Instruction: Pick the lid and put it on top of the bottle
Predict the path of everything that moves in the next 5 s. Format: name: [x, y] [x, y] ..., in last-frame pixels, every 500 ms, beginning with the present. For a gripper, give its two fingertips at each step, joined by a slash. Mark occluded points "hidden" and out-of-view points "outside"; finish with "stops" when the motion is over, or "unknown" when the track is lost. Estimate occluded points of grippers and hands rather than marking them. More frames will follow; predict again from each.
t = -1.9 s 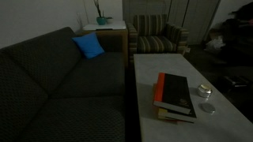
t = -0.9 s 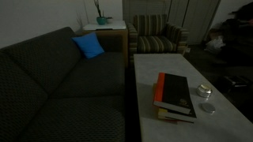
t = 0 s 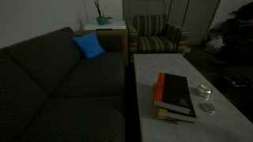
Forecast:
gripper: outside outside outside outside outside outside outside outside outside outside/[241, 86] [250, 95]/[237, 99]

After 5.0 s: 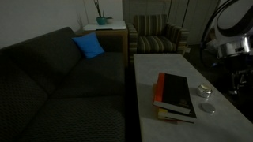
gripper: [250, 95]/[237, 99] [249, 121]/[239, 126] [245, 120]/[232, 124] [237, 121]/[223, 123] [228, 115]/[214, 117] [225, 113]/[211, 115] [226, 113]/[211, 116] [219, 107]/[205, 109] [221, 107]/[207, 109] [214, 101]/[200, 103] [210, 99]/[197, 102]

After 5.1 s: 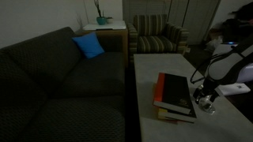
gripper: [210, 101]/[197, 103] [213, 104]/[200, 105] [216, 109]/[202, 109] [217, 112]/[201, 110] [225, 113]/[206, 110] [220, 109]/[203, 106] [216, 107]/[199, 103] [220, 109]/[202, 104] stops

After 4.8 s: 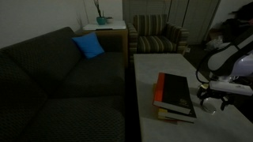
round silver lid: [209, 108] [209, 108] [210, 108] [212, 108] [218, 109] [222, 110] stops
gripper: [221, 109]/[202, 105] [221, 109]/[202, 105] [218, 109]/[203, 106] [211, 106]/[206, 105] [213, 106]/[206, 105] [219, 106]/[204, 106] [227, 107]/[210, 108] [241, 109]/[222, 109] [234, 100]/[217, 100] [226, 107]/[209, 106] [224, 107]/[208, 106]

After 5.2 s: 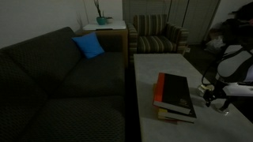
gripper: [224, 107]/[208, 106] [224, 106]/[208, 106] [227, 105]/[211, 106] [229, 106]/[215, 108] [230, 108]/[216, 107] [228, 109]/[211, 106] [231, 108]/[212, 105] [231, 107]/[214, 106] [232, 106]/[216, 107] [226, 106]/[213, 108] [226, 106]/[213, 108]

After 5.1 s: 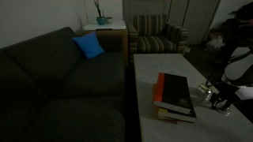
round silver lid: [223, 110] [223, 109] [222, 106] [223, 103] [227, 104] [227, 102] [227, 102] [228, 103] [231, 102] [234, 97] [235, 91]
gripper: [226, 106]/[214, 108] [225, 107]/[215, 108] [225, 103]/[214, 104] [225, 100]/[214, 101] [230, 100]/[218, 101] [232, 99]/[219, 100] [229, 98]/[217, 100] [233, 99]/[220, 101] [232, 100]/[220, 101] [241, 96]/[227, 97] [225, 72]/[212, 74]

